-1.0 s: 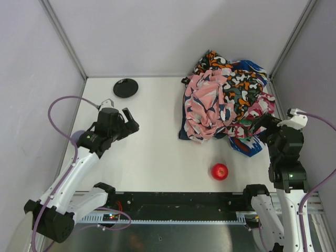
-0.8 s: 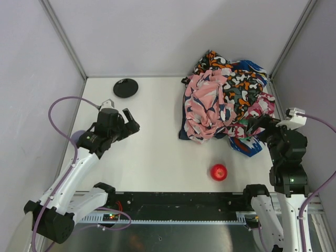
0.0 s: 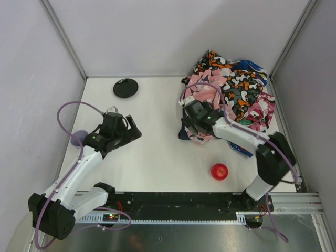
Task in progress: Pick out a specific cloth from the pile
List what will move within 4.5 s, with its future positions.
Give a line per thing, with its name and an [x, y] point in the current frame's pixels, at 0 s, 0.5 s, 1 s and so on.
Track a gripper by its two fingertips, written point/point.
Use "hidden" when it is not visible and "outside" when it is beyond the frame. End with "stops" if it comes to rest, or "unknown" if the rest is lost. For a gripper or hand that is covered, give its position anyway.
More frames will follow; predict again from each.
dark blue denim cloth: [206, 117] [207, 117] [214, 120] [215, 121] [218, 120] [214, 105] [154, 24] [144, 82] [143, 137] [144, 143]
pink and navy patterned cloth: [207, 105] [209, 104] [263, 84] [264, 90] [264, 92] [264, 93] [262, 96] [258, 98] stops
orange and black camouflage cloth: [233, 83] [234, 82] [225, 67] stops
magenta camouflage cloth: [255, 113] [257, 110] [224, 96] [227, 96] stops
green cloth: [245, 123] hidden [238, 111] [237, 112] [237, 112] [240, 113] [234, 111] stops
blue, white and red patterned cloth: [248, 109] [249, 106] [261, 128] [261, 129] [261, 129] [261, 129] [261, 129] [261, 130] stops
left gripper: [129, 116]/[141, 135] [133, 117]/[144, 136] [148, 105]/[158, 124] [192, 104]/[196, 124] [218, 102]/[218, 118] [211, 97]/[211, 104] [145, 23]/[138, 53] [139, 73]/[136, 91] [144, 124]/[140, 132] [154, 129]/[147, 138]
right gripper: [183, 121]/[194, 134] [190, 119]/[196, 127] [246, 102]/[252, 105] [252, 101]/[256, 105] [253, 100]/[257, 105] [253, 101]/[257, 105] [254, 99]/[258, 108] [257, 95]/[262, 106] [258, 99]/[268, 109] [253, 108]/[264, 117]

